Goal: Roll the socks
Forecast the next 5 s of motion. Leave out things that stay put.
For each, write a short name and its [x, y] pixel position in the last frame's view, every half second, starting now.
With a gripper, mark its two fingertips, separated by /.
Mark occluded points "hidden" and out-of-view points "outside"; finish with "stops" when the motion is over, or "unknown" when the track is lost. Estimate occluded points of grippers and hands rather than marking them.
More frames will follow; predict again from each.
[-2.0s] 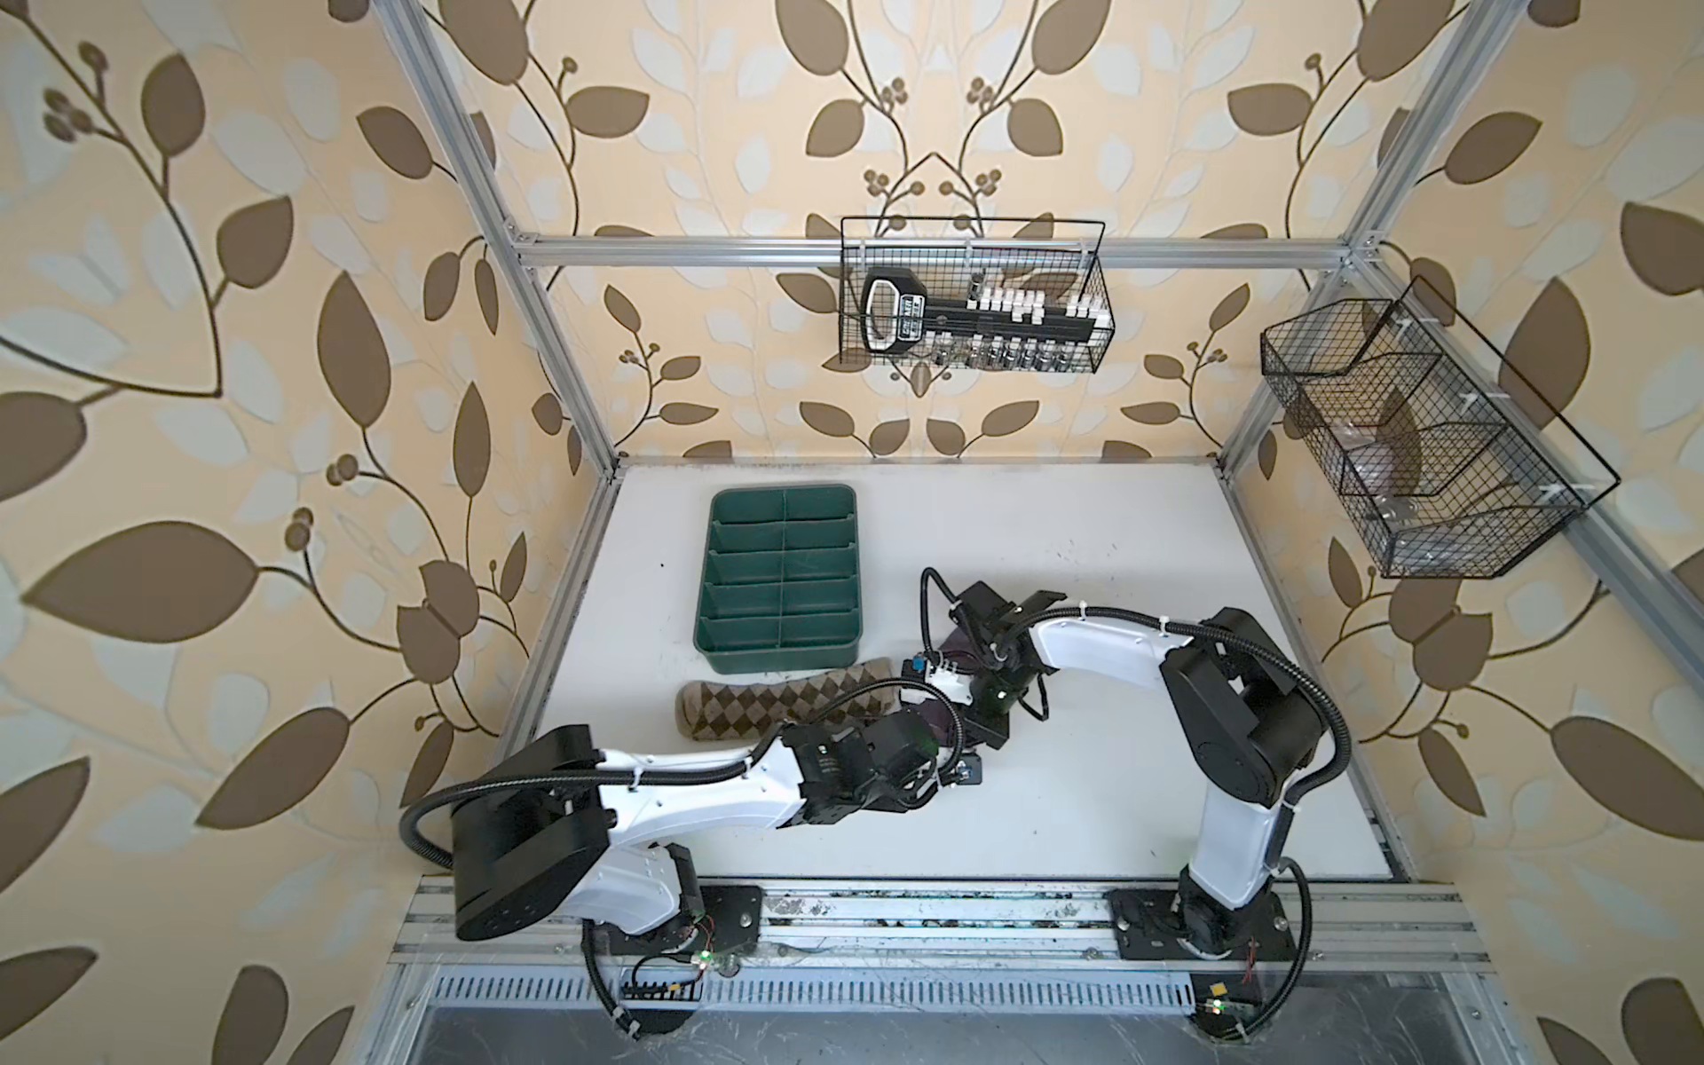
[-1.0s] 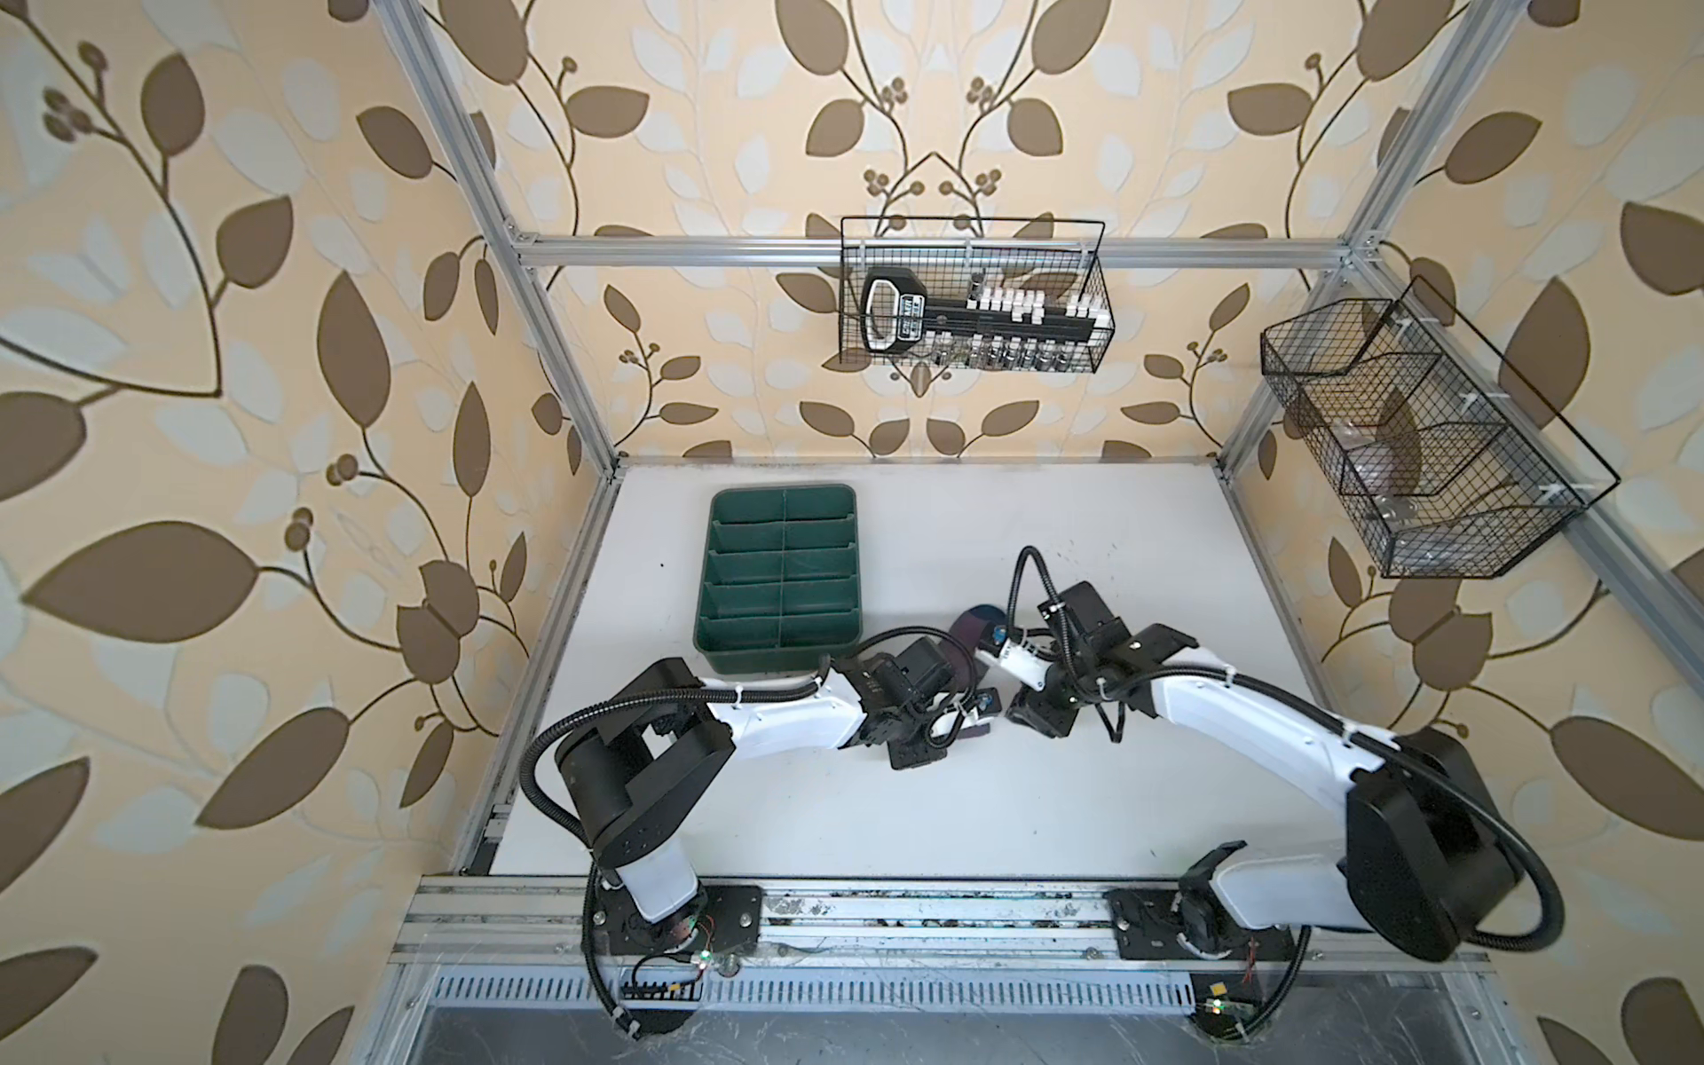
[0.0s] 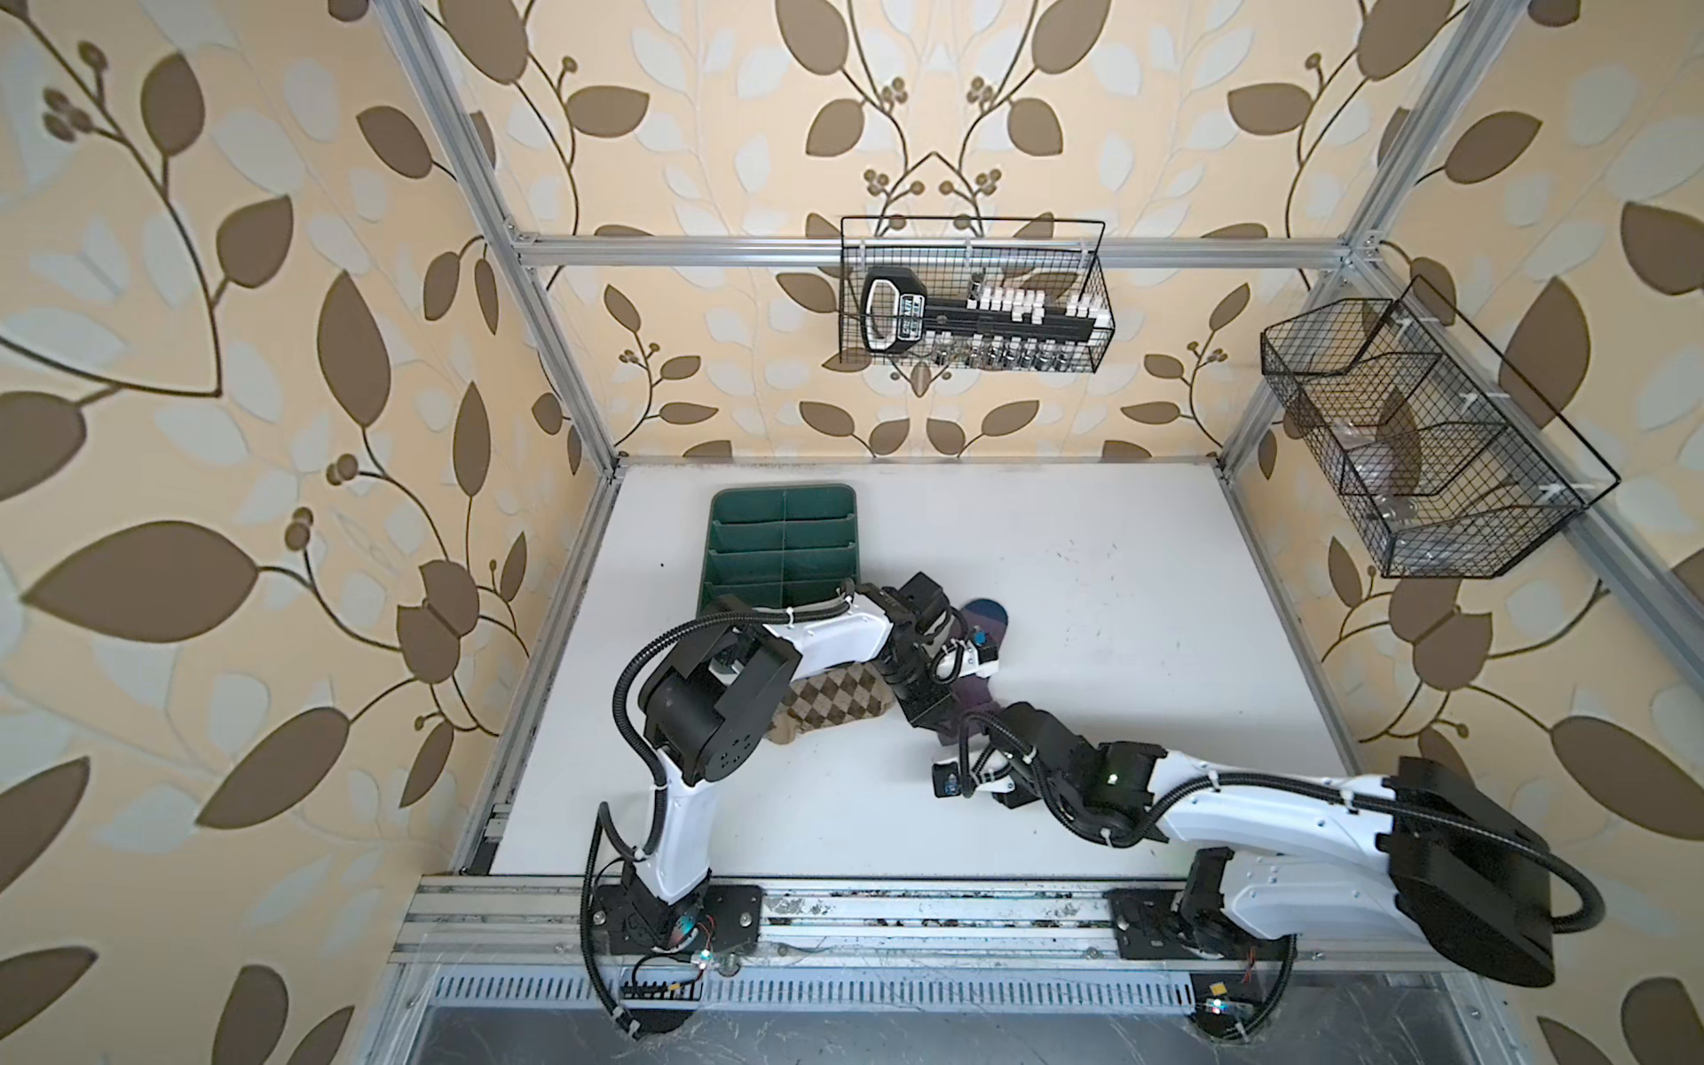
purple and teal sock: [975, 674] [973, 682] [972, 691] [965, 701] [961, 706] [965, 701] [970, 693] stops
robot's left gripper: [955, 732]/[956, 734] [950, 726]/[955, 734] [863, 605]/[901, 638] [897, 628]/[933, 705] [925, 722]/[924, 786] [943, 737]/[944, 751] [943, 741]/[943, 745] [952, 729]/[953, 733] [955, 730]/[956, 733] [955, 730]/[956, 733] [930, 700]/[949, 727]
robot's right gripper: [986, 756]/[980, 716] [975, 729]/[974, 723] [981, 752]/[980, 745] [963, 751]/[963, 746] [963, 749]/[963, 744] [964, 749]/[964, 745] [1037, 633]/[1059, 605] [1087, 663]/[1115, 624] [1003, 755]/[998, 715] [975, 735]/[973, 716] [984, 736]/[984, 733]

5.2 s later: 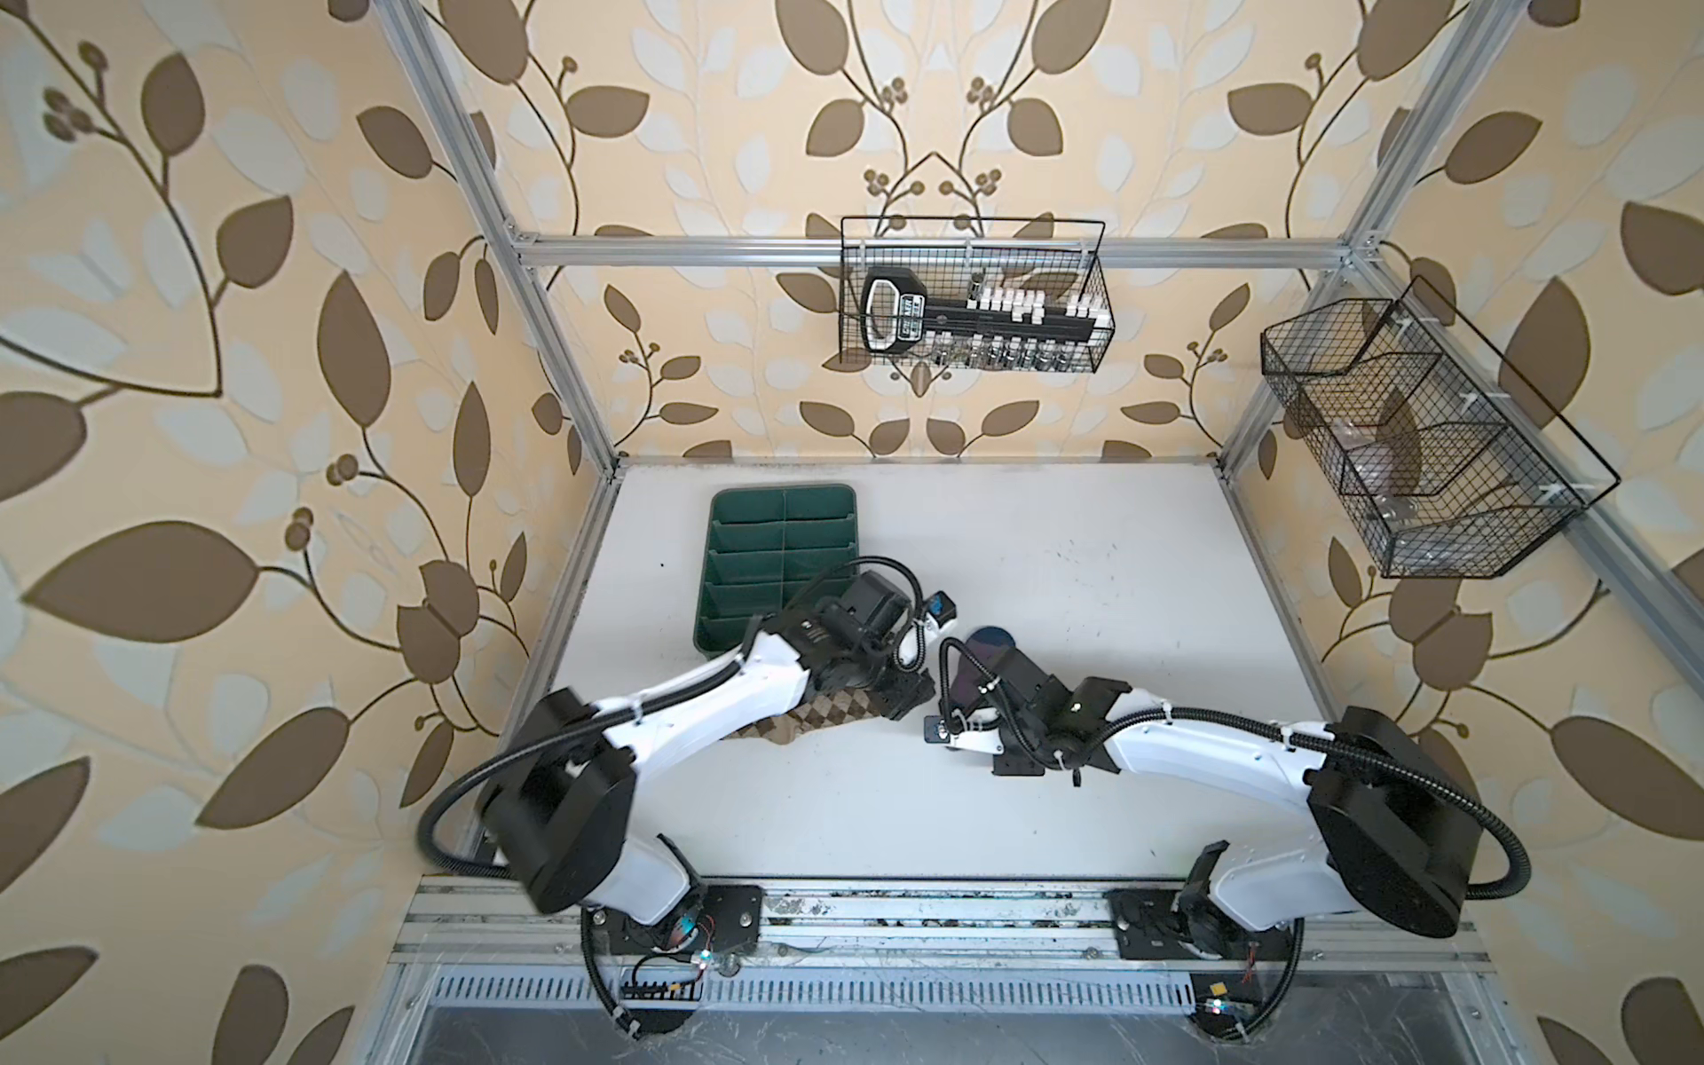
robot's left gripper: [901, 658]/[928, 691] [817, 598]/[859, 638] [915, 710]/[911, 763] [956, 722]/[955, 765] [953, 733]/[953, 735] [962, 752]/[962, 755] [977, 734]/[978, 736] [978, 735]/[979, 736] [975, 733]/[976, 735] [916, 657]/[942, 692] [789, 570]/[847, 616]
robot's right gripper: [986, 735]/[986, 732] [984, 740]/[984, 738] [987, 733]/[987, 731] [987, 734]/[987, 731] [990, 722]/[992, 704] [1077, 606]/[1139, 567] [1059, 727]/[1083, 663] [1013, 752]/[1008, 714] [1005, 732]/[1003, 723] [986, 745]/[985, 740] [974, 746]/[974, 743]

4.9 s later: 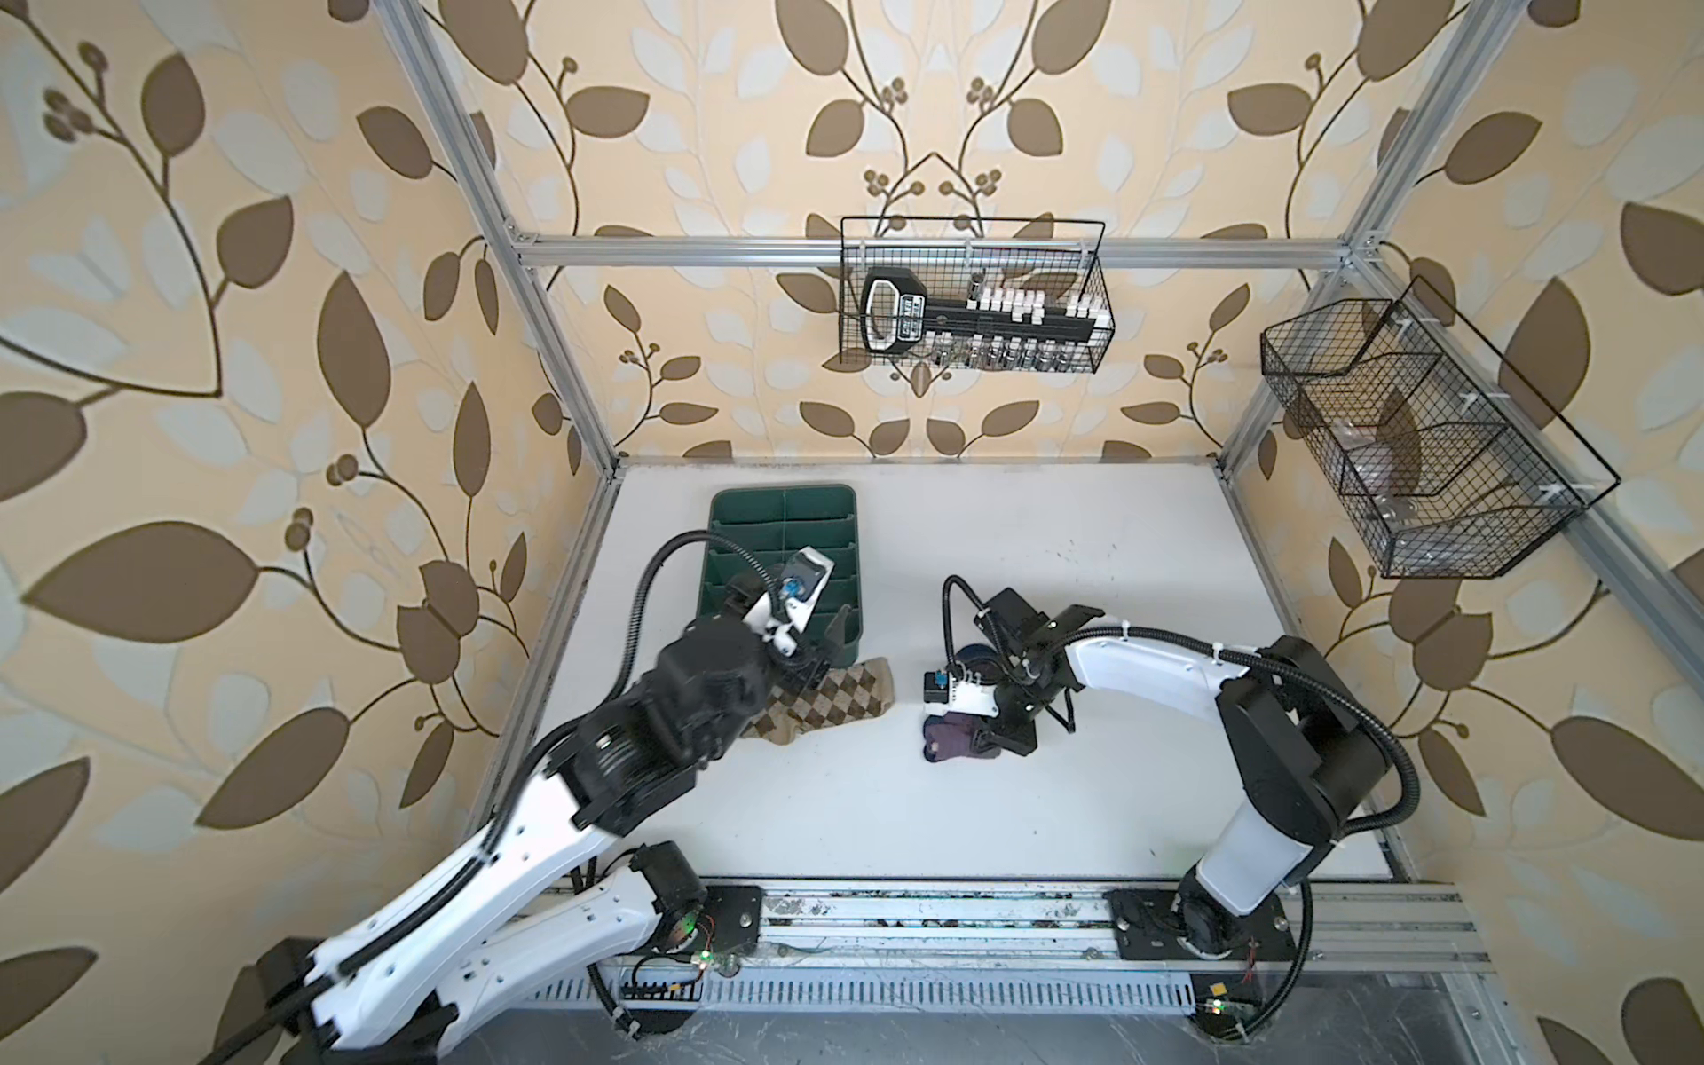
purple and teal sock: [969, 711] [967, 708] [975, 703] [980, 692] [987, 683] [992, 684] [990, 680] [987, 686] [975, 708] stops
robot's left gripper: [787, 571]/[845, 610] [922, 709]/[922, 779] [950, 707]/[949, 750] [945, 727]/[946, 737] [970, 713]/[973, 722] [975, 712]/[980, 717] [975, 713]/[980, 718] [946, 704]/[971, 728] [900, 649]/[939, 688] [836, 617]/[880, 673] [933, 728]/[926, 788]
robot's right gripper: [974, 749]/[974, 745] [975, 733]/[975, 730] [974, 734]/[974, 731] [992, 683]/[997, 667] [1078, 617]/[1106, 589] [1022, 752]/[1023, 711] [998, 720]/[998, 681] [984, 724]/[983, 715] [974, 743]/[974, 736] stops

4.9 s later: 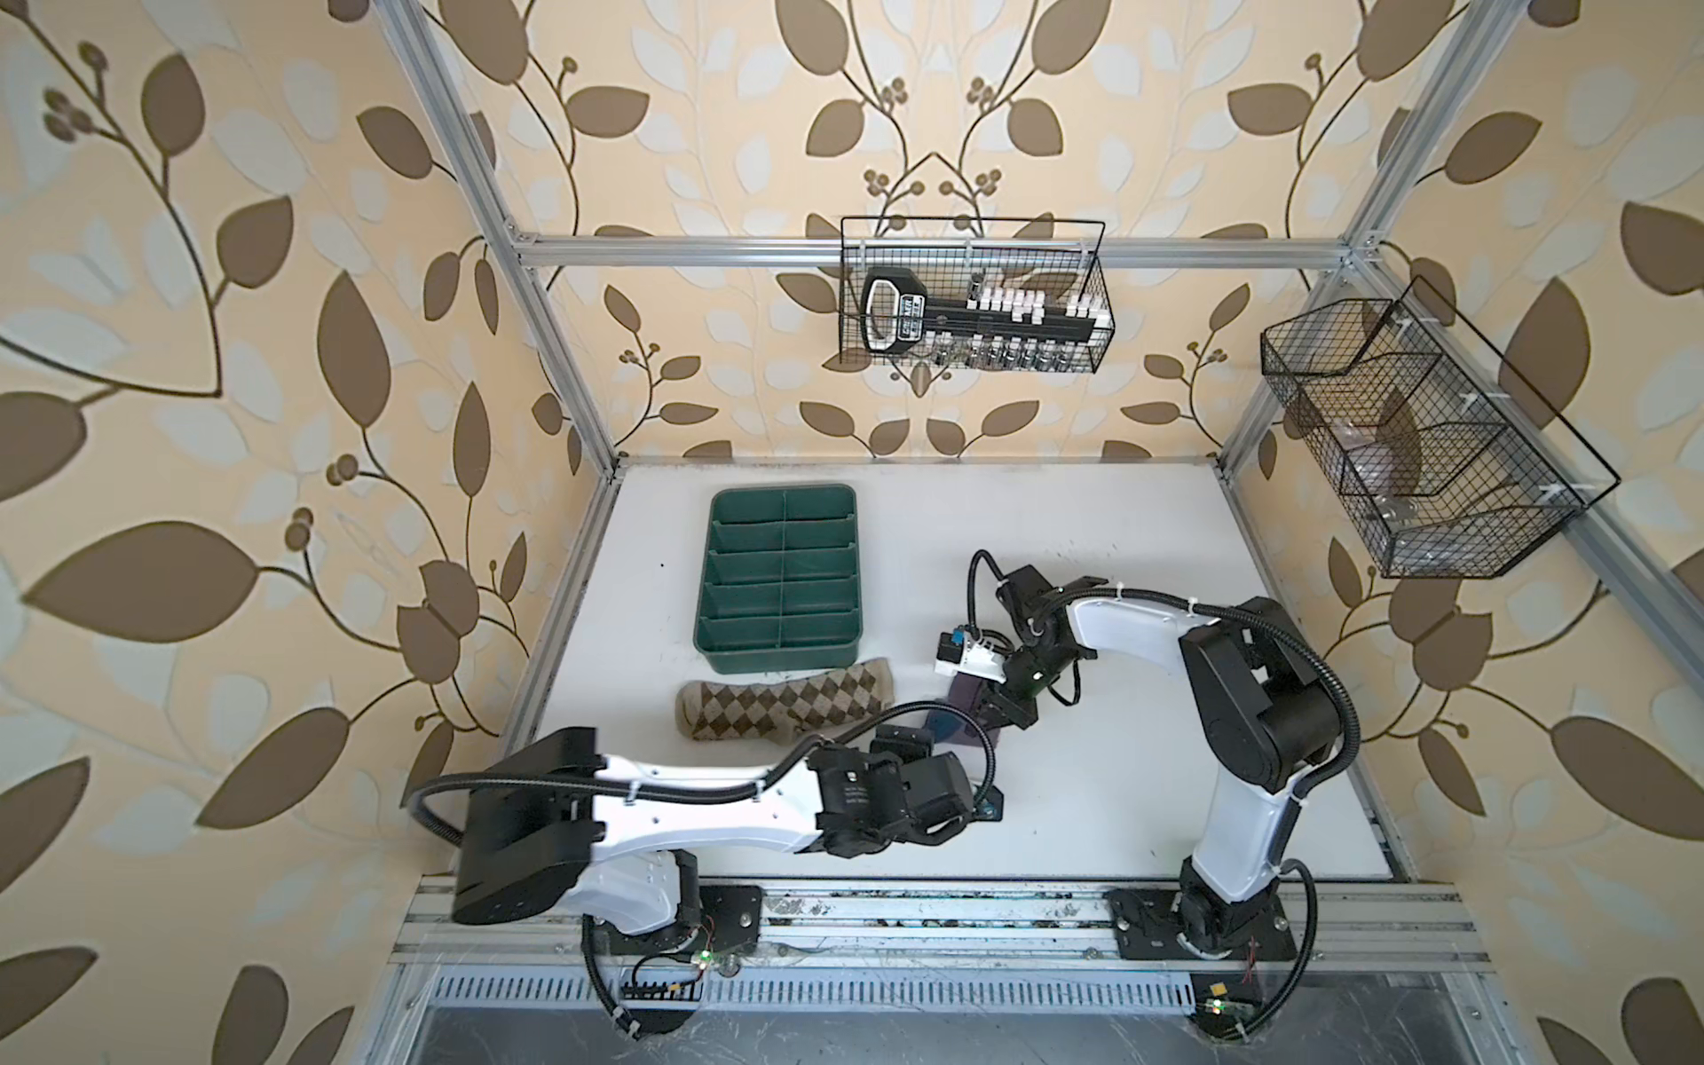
robot's left gripper: [916, 732]/[911, 795] [946, 708]/[946, 744] [960, 727]/[961, 737] [965, 734]/[967, 744] [964, 733]/[966, 743] [961, 733]/[963, 743] [954, 738]/[955, 748] [963, 736]/[965, 746] stops
robot's right gripper: [970, 731]/[970, 727] [970, 731]/[970, 727] [981, 727]/[986, 695] [1091, 582]/[1159, 553] [1035, 679]/[1080, 696] [986, 698]/[1005, 707] [948, 673]/[957, 677] [946, 673]/[956, 678] [1020, 605]/[1042, 621] [1054, 653]/[1104, 602] [1005, 762]/[1013, 705]

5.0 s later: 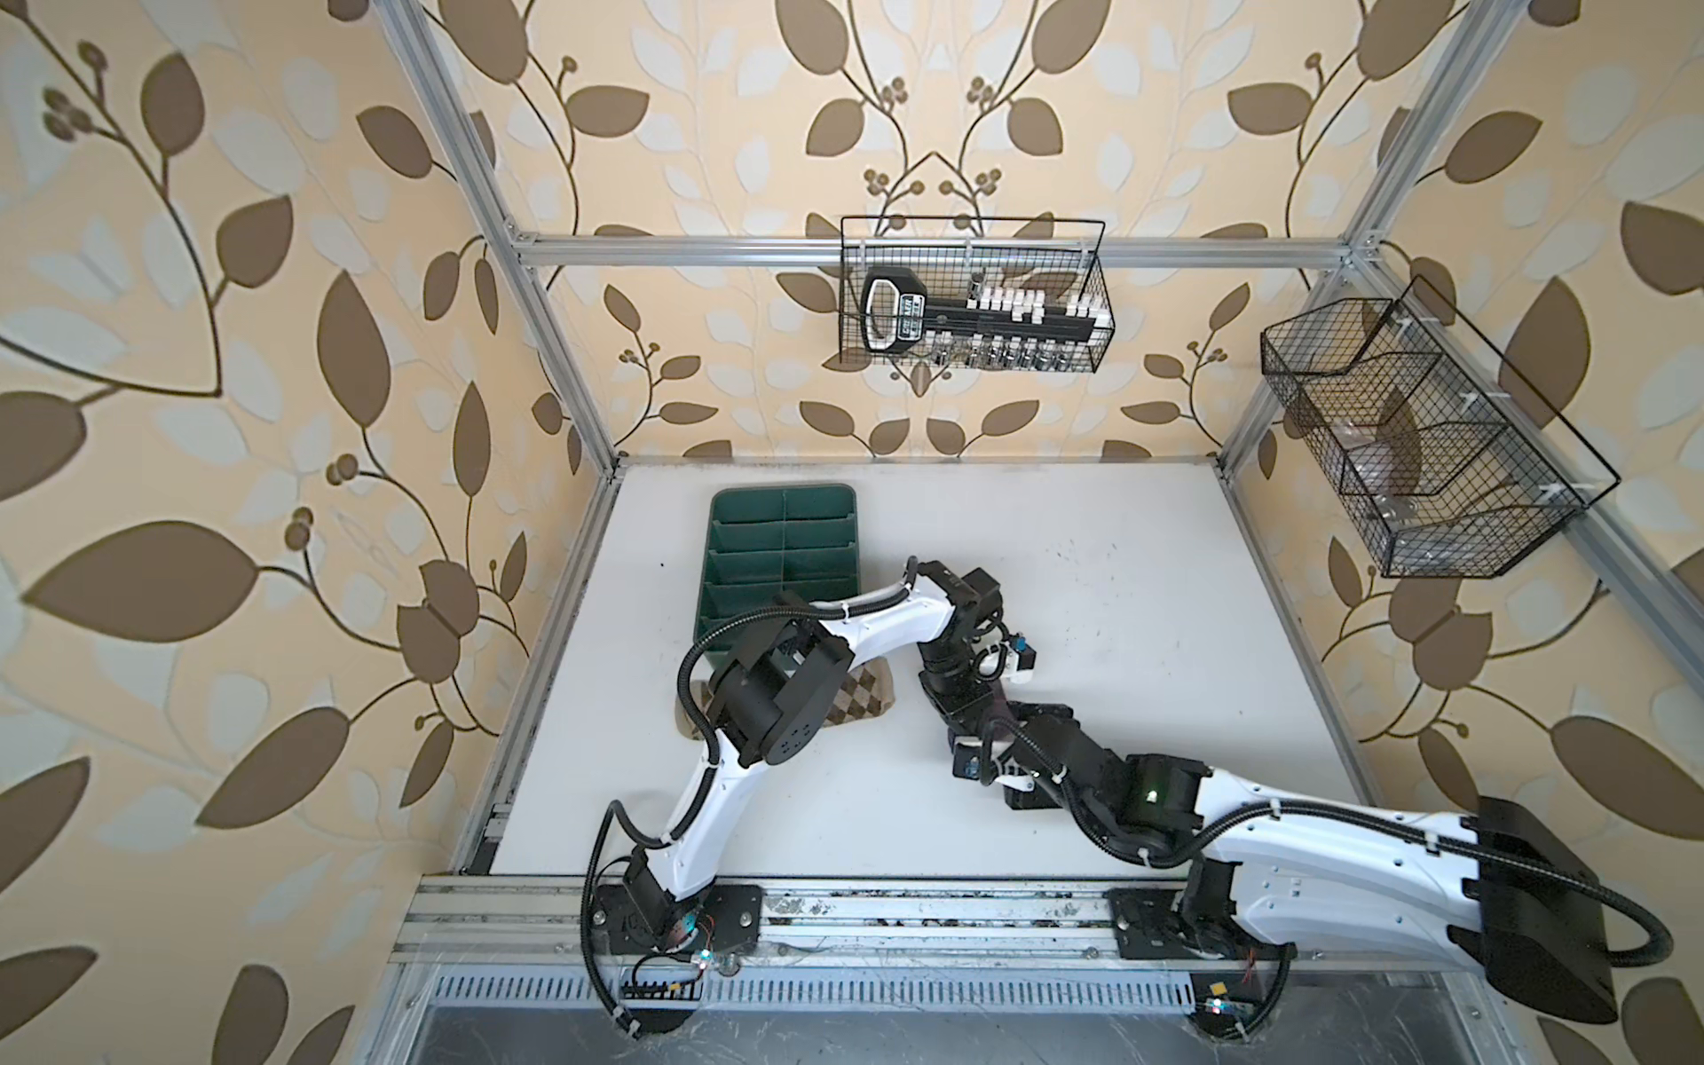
purple and teal sock: [985, 700] [983, 700] [977, 703] [956, 719] [956, 711] [956, 700] [960, 698] [967, 700] hidden [993, 724] [991, 723]
robot's left gripper: [972, 742]/[976, 747] [970, 742]/[974, 747] [933, 705]/[954, 736] [859, 605]/[893, 648] [779, 586]/[829, 637] [935, 710]/[921, 768] [942, 697]/[937, 728] [953, 710]/[952, 723] [948, 724]/[948, 737] [972, 735]/[974, 747] [977, 748]/[980, 758]
robot's right gripper: [1005, 762]/[1011, 706] [994, 738]/[994, 705] [980, 731]/[979, 725] [969, 738]/[970, 731] [963, 736]/[965, 730] [963, 732]/[964, 728] [958, 737]/[960, 733] [980, 721]/[986, 712] [1085, 567]/[1136, 555] [1071, 625]/[1113, 595] [1003, 788]/[1002, 745]

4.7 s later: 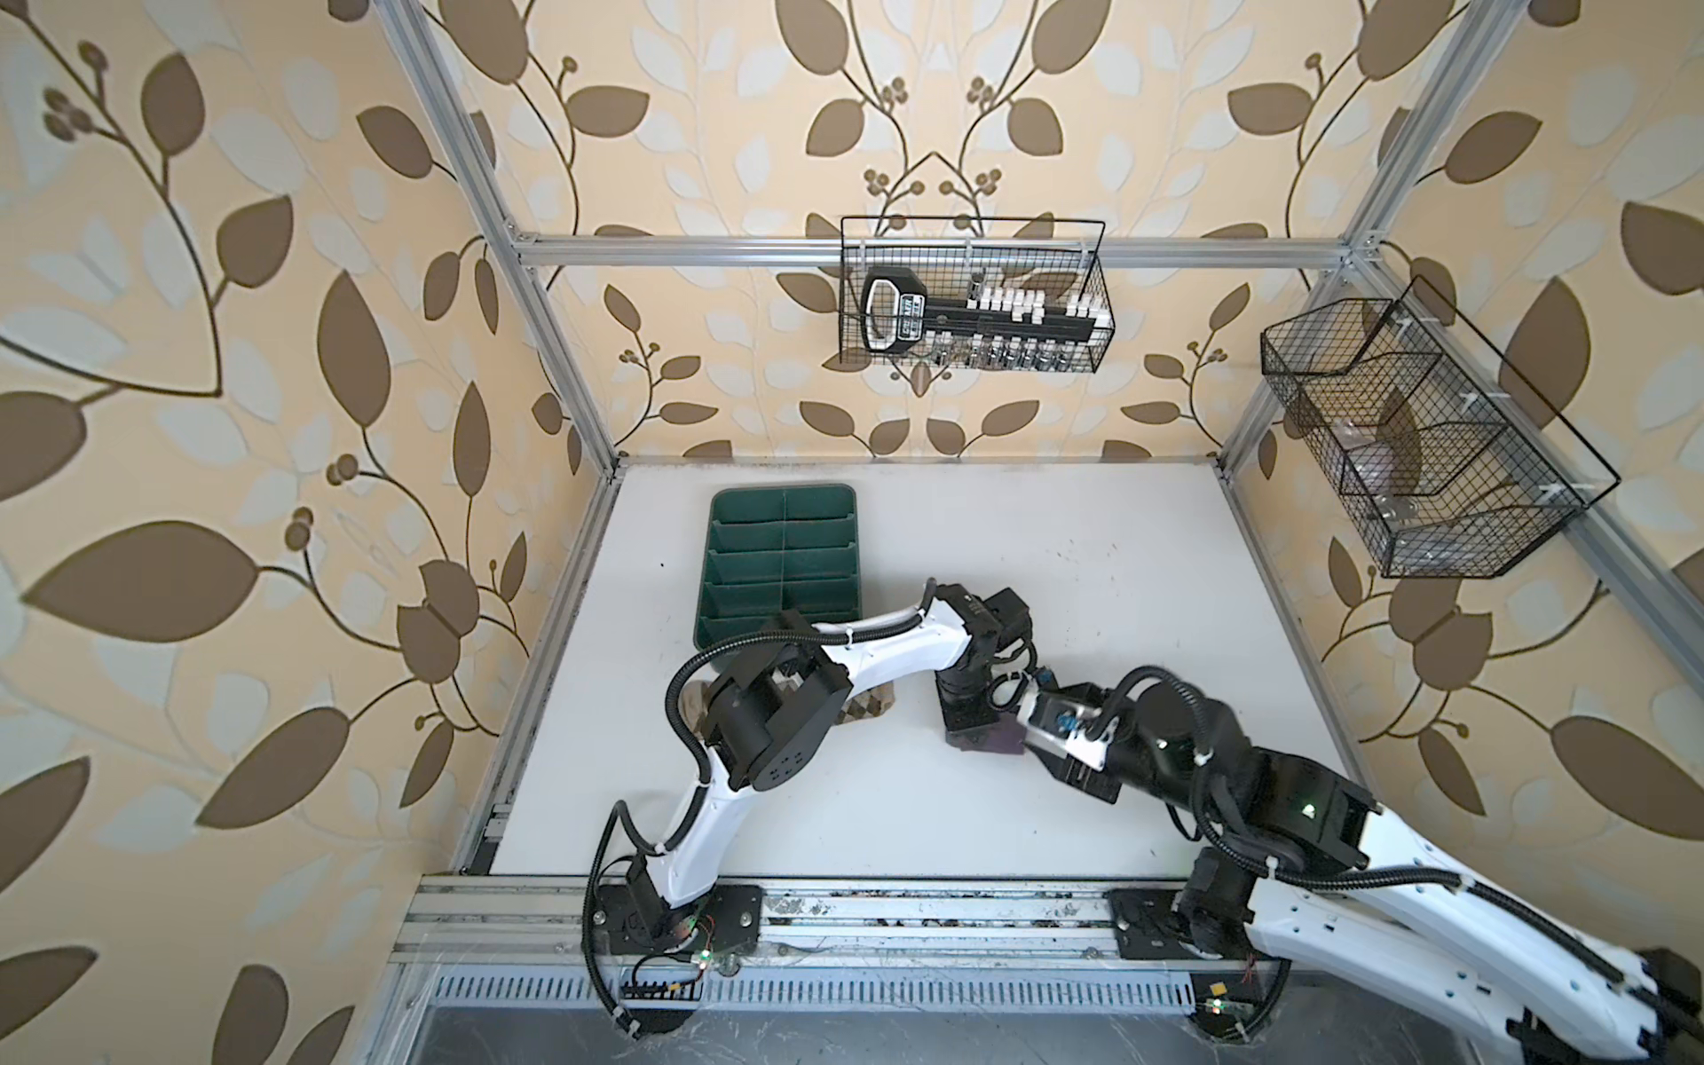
purple and teal sock: [993, 724] [990, 722] [987, 720] [983, 720] [977, 724] hidden [947, 741] [947, 736] [958, 724] [970, 713] hidden
robot's left gripper: [973, 737]/[975, 749] [976, 750]/[980, 760] [971, 743]/[975, 753] [967, 737]/[972, 745] [954, 723]/[968, 759] [928, 693]/[948, 754] [892, 663]/[918, 729] [848, 620]/[895, 688] [897, 684]/[911, 769] [950, 711]/[952, 782] [961, 736]/[961, 754]
robot's right gripper: [1025, 743]/[1041, 695] [996, 781]/[994, 742] [988, 752]/[990, 731] [985, 732]/[986, 724] [982, 742]/[982, 738] [967, 745]/[968, 742] [947, 750]/[947, 746] [981, 738]/[982, 734] [978, 742]/[978, 739] stops

